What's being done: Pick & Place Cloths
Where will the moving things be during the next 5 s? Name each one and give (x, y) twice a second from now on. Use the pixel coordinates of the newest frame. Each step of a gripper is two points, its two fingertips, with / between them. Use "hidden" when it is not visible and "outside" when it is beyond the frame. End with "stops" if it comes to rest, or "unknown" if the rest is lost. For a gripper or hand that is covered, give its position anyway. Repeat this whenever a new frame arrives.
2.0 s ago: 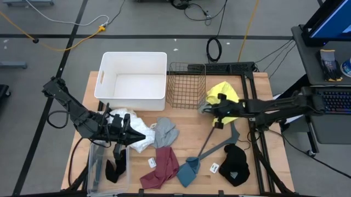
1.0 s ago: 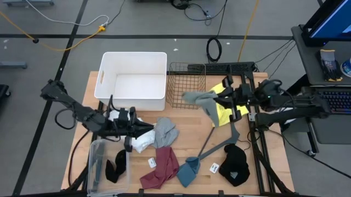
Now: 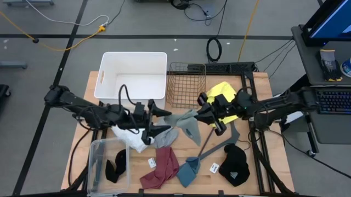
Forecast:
gray-green socks: (185, 125) (181, 125) (177, 126) (172, 130) (153, 147) (120, 169) (104, 176) (105, 170) (107, 166) (108, 168) (112, 167)
robot's left gripper: (172, 113)/(171, 126) (179, 115)/(178, 127) (180, 120)/(179, 130) (180, 127)/(180, 127) (165, 146)/(165, 146) (126, 177)/(126, 177) (109, 185)/(109, 185) (116, 163)/(116, 163) (117, 160)/(117, 160) (114, 164)/(116, 165) (106, 166)/(112, 170)
robot's right gripper: (192, 116)/(192, 116) (182, 120)/(182, 120) (174, 121)/(174, 120) (175, 127)/(174, 125) (189, 148)/(185, 145) (188, 145)/(184, 142) (187, 144)/(184, 141) (187, 144)/(184, 141) (187, 144)/(184, 141) (187, 144)/(184, 141) (190, 146)/(186, 143)

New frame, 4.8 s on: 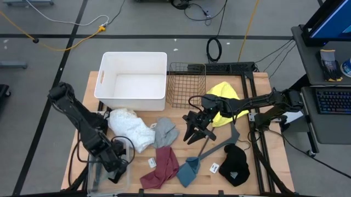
blue socks: (188, 171) (188, 171) (188, 171) (188, 171) (188, 171) (188, 171) (188, 171) (188, 172) (186, 171) (186, 158) (185, 133)
robot's left gripper: (111, 165)/(117, 168) (104, 165)/(110, 167) (117, 163)/(118, 163) (126, 156)/(123, 159) (127, 154)/(124, 157) (130, 150)/(127, 153) (133, 152)/(131, 155) (133, 151)/(131, 155) (133, 151)/(131, 155) (136, 145)/(134, 148) (145, 128)/(144, 132)
robot's right gripper: (187, 144)/(184, 141) (194, 152)/(191, 149) (201, 163)/(197, 160) (200, 168)/(196, 164) (202, 168)/(198, 163) (200, 166)/(194, 159) (199, 166)/(193, 159) (197, 165)/(194, 161) (194, 164)/(193, 164) (189, 150)/(189, 150) (189, 126)/(189, 126)

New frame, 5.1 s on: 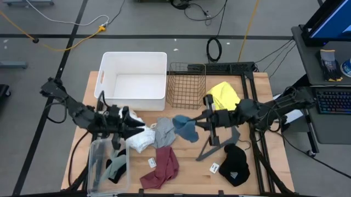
blue socks: (185, 128) (184, 123) (181, 116) (181, 117) (177, 113) (171, 113) (171, 113) (170, 113) (169, 112) (169, 121) (162, 136)
robot's left gripper: (146, 124)/(145, 129) (161, 119)/(158, 131) (176, 120)/(173, 132) (179, 117)/(177, 129) (179, 110)/(178, 122) (179, 113)/(177, 125) (179, 116)/(175, 127) (178, 112)/(175, 124) (178, 107)/(177, 115) (176, 122)/(176, 122) (165, 150)/(165, 150)
robot's right gripper: (189, 121)/(189, 121) (186, 108)/(186, 108) (182, 106)/(182, 106) (182, 106)/(182, 106) (178, 106)/(178, 106) (169, 108)/(169, 108) (169, 105)/(169, 105) (169, 105)/(169, 105) (169, 107)/(169, 107) (169, 108)/(169, 106) (169, 122)/(170, 116)

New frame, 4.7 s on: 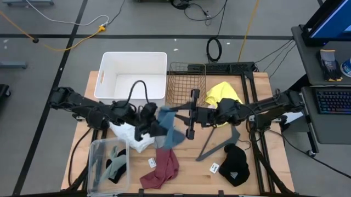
blue socks: (169, 128) (157, 141) (142, 151) (120, 153) (102, 157) (104, 162) (110, 163) stops
robot's left gripper: (172, 135)/(172, 135) (159, 155)/(159, 155) (144, 151)/(144, 151) (113, 153)/(113, 153) (100, 158)/(100, 158) (100, 163)/(100, 163) (107, 166)/(107, 166) (105, 166)/(105, 166) (107, 169)/(108, 169) (107, 168)/(109, 171) (97, 169)/(103, 178)
robot's right gripper: (170, 112)/(170, 108) (170, 126)/(170, 120) (173, 135)/(172, 128) stops

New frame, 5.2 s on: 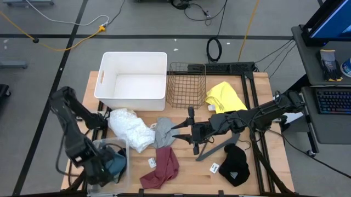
black baseball cap: (234, 166) (234, 166) (234, 166) (234, 166) (234, 166) (234, 166) (234, 166) (234, 165) (234, 166) (235, 168) (227, 160)
robot's left gripper: (98, 168)/(104, 176) (127, 143)/(131, 148) (139, 120)/(142, 126) (149, 124)/(149, 124) (154, 122)/(154, 122) (156, 121)/(156, 122) stops
robot's right gripper: (173, 136)/(172, 129) (177, 138)/(176, 131) (189, 145)/(188, 140) (209, 150)/(209, 148) (231, 159)/(231, 159) (238, 156)/(238, 154) (243, 164)/(242, 155) (239, 164)/(239, 156) (239, 160)/(239, 156) (241, 164)/(241, 164) (233, 163)/(233, 163)

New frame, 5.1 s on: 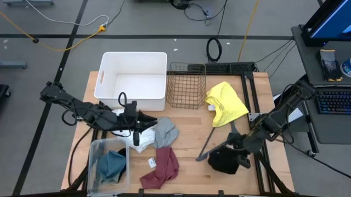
black baseball cap: (225, 158) (205, 152) (198, 142) (189, 137) (189, 140) (189, 142) (188, 144) (188, 144) (191, 130) (192, 97) (191, 75)
robot's left gripper: (158, 119)/(158, 122) (173, 123)/(174, 132) (185, 126)/(185, 136) (186, 126)/(186, 136) (187, 128)/(186, 137) (186, 137)/(185, 140) (184, 144)/(184, 144) (184, 139)/(184, 139) (188, 125)/(188, 125) (191, 91)/(191, 91) (191, 68)/(191, 68)
robot's right gripper: (230, 161)/(230, 161) (211, 152)/(211, 152) (202, 141)/(202, 141) (192, 136)/(192, 136) (186, 136)/(186, 136) (185, 134)/(185, 134) (188, 140)/(188, 140) (198, 154)/(196, 151) (200, 148)/(200, 147) (207, 136)/(207, 136) (215, 132)/(215, 132)

